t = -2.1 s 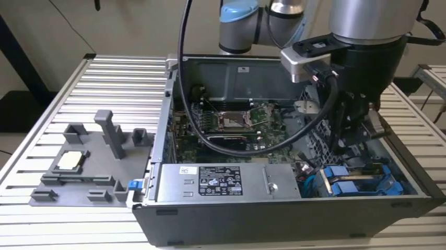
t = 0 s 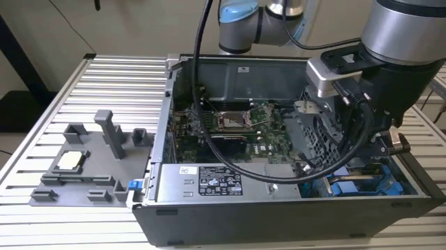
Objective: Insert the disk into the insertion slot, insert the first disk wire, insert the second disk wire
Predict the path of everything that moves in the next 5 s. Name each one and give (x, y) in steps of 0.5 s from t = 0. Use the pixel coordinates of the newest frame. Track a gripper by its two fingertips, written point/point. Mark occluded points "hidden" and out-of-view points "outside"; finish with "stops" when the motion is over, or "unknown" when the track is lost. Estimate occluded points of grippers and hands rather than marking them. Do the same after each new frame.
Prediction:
gripper: (346, 151)/(348, 154) (352, 155)/(354, 158) (358, 158)/(360, 161) (358, 158)/(360, 161) (359, 158)/(361, 161) (361, 159)/(362, 162) (359, 160)/(361, 163) (358, 162)/(359, 166) stops

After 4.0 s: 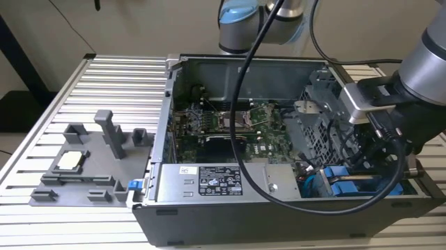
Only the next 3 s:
gripper: (359, 163)/(360, 166) (358, 163)/(359, 166) (357, 165)/(358, 168) (356, 165)/(358, 169) (357, 161)/(361, 168) (362, 155)/(366, 162) (368, 148)/(372, 156)

